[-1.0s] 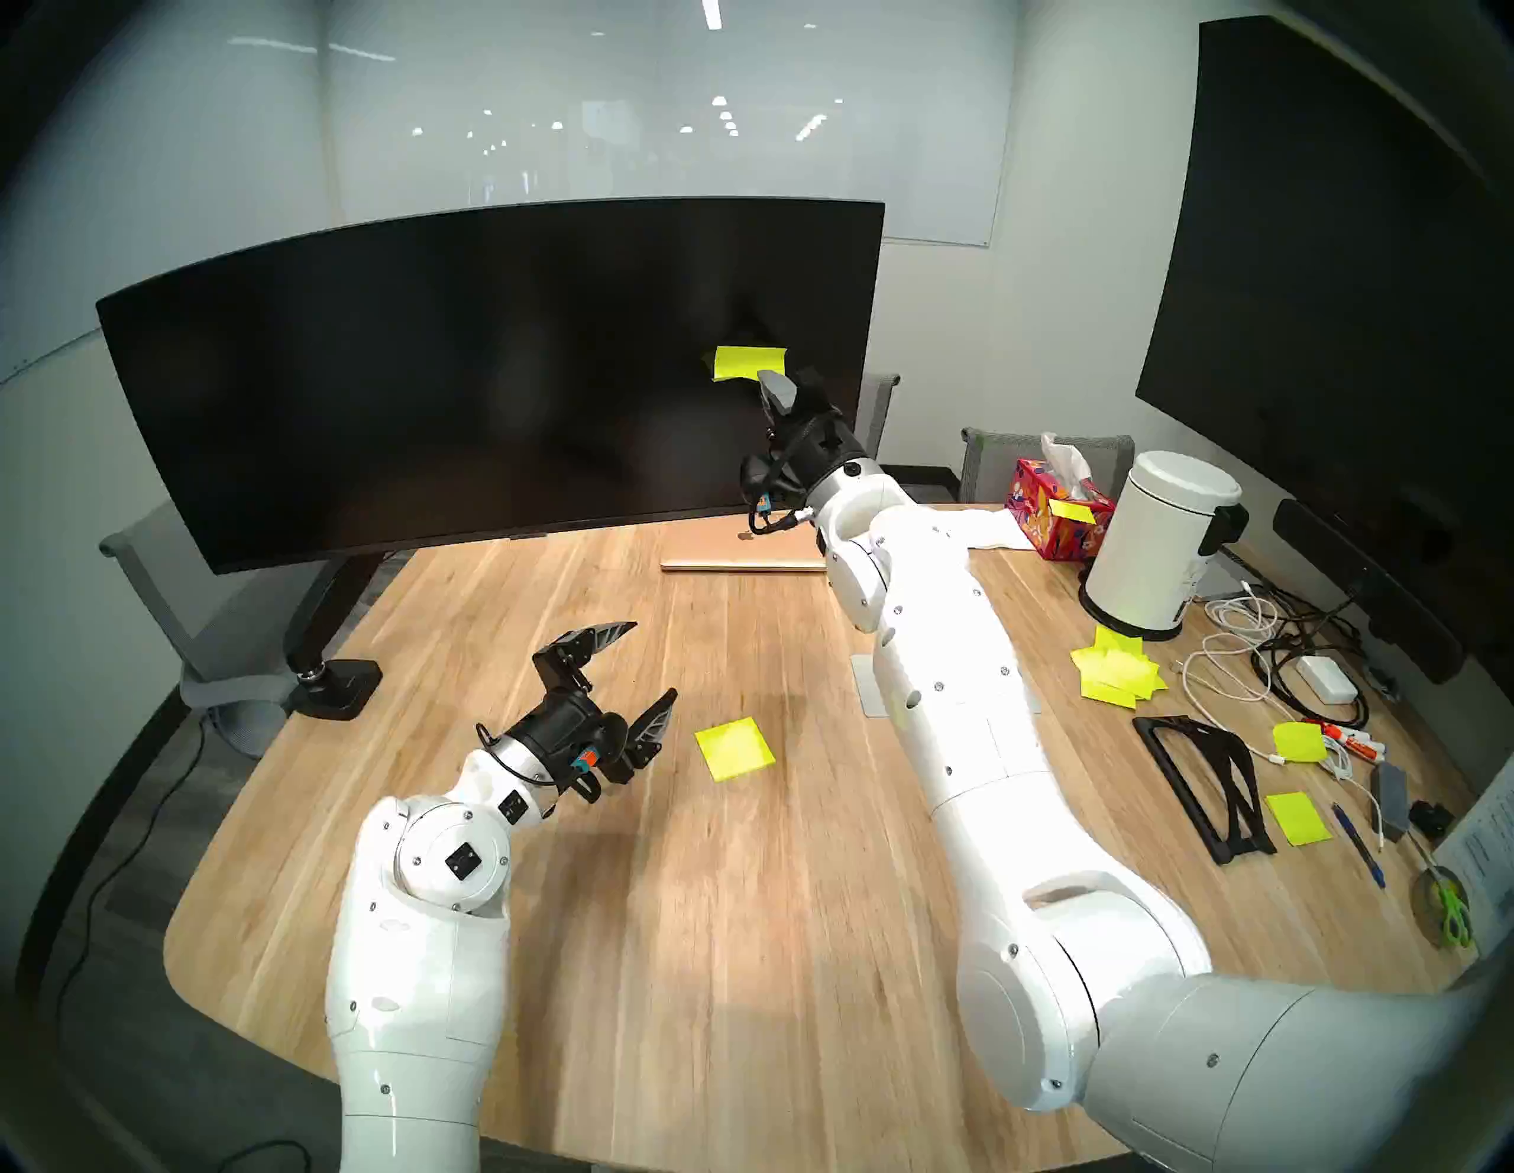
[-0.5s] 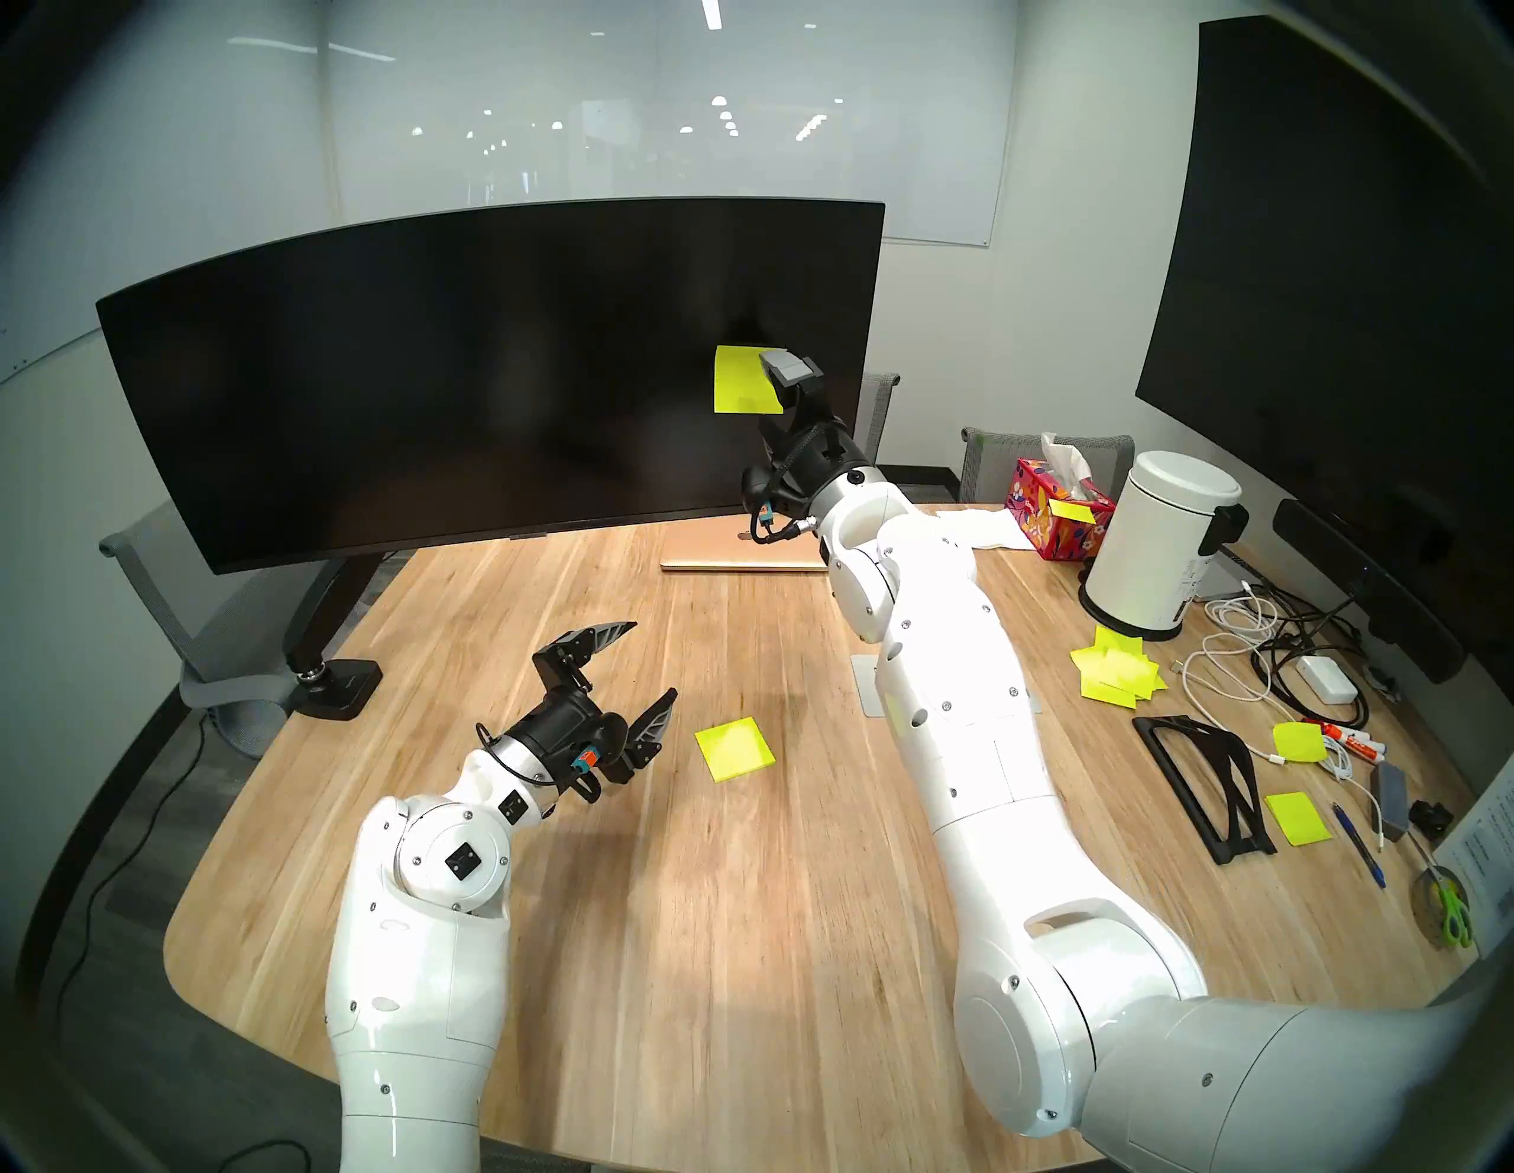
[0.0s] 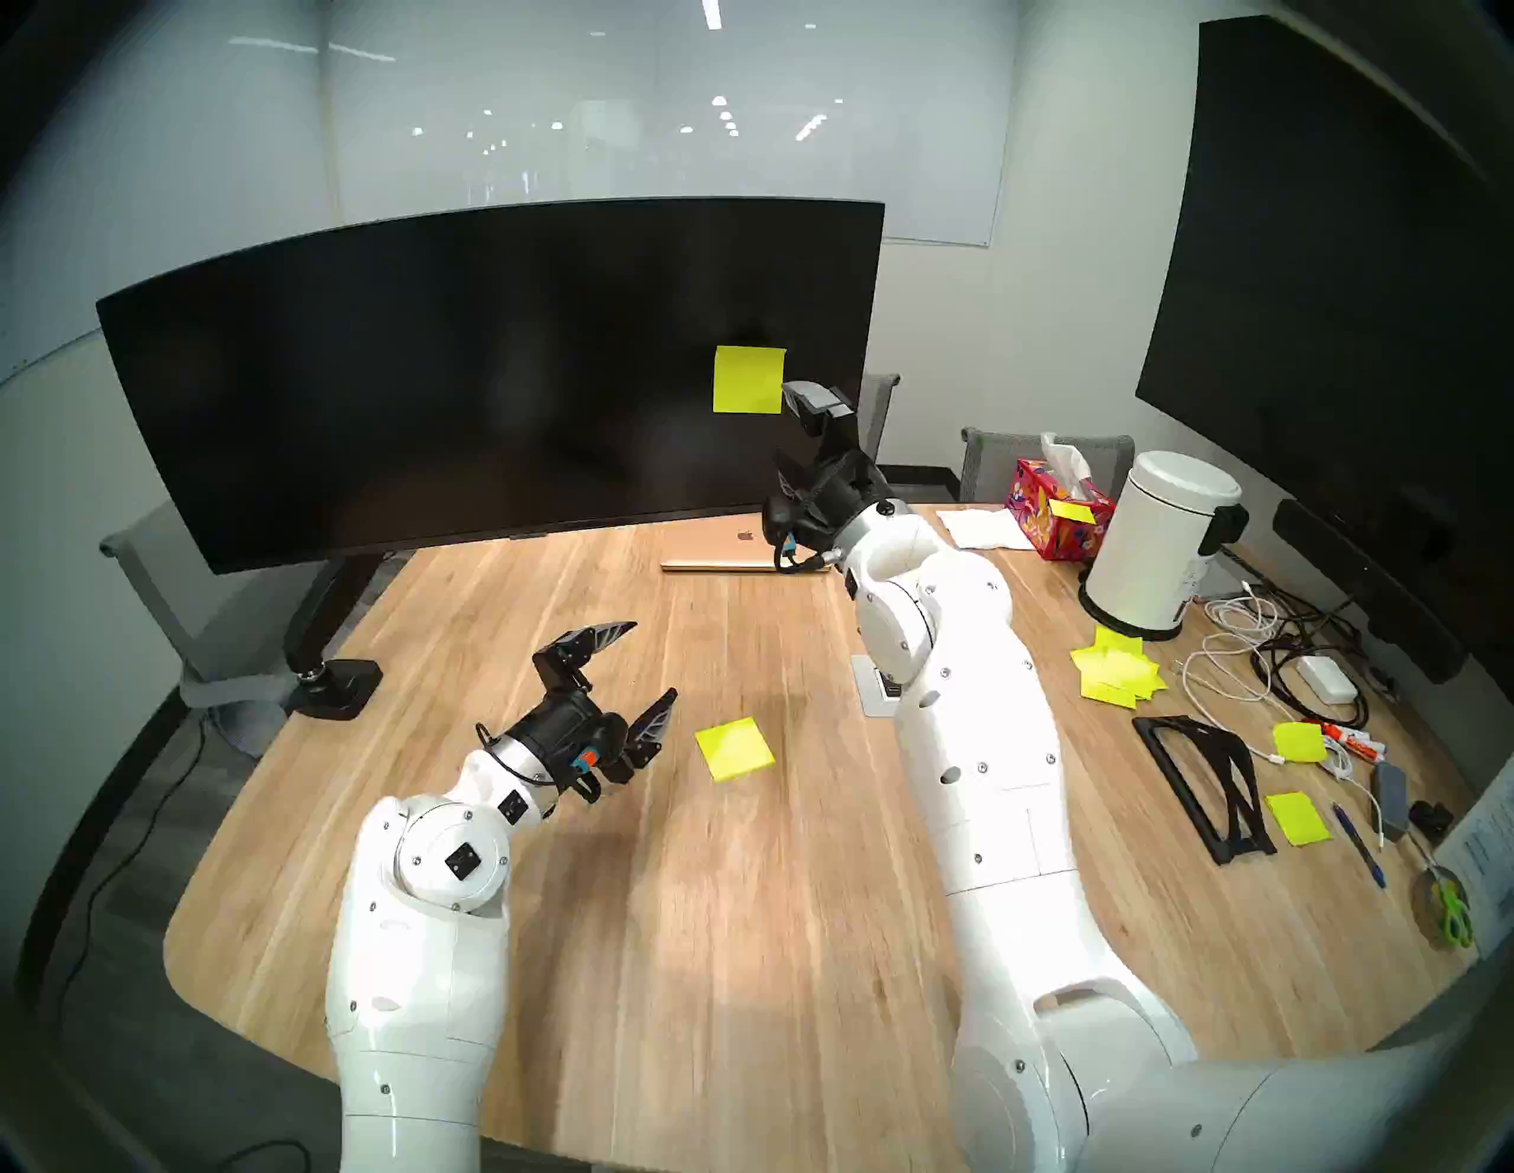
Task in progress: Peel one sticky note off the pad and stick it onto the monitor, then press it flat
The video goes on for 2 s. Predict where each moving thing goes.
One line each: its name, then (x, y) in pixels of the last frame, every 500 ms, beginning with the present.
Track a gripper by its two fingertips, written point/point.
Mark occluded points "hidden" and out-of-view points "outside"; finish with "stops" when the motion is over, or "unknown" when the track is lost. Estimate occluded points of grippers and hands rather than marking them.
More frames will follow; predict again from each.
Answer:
robot's right gripper: (788, 381)/(782, 446) (784, 419)/(772, 490) (823, 472)/(806, 544) (830, 499)/(804, 570) (843, 504)/(810, 574)

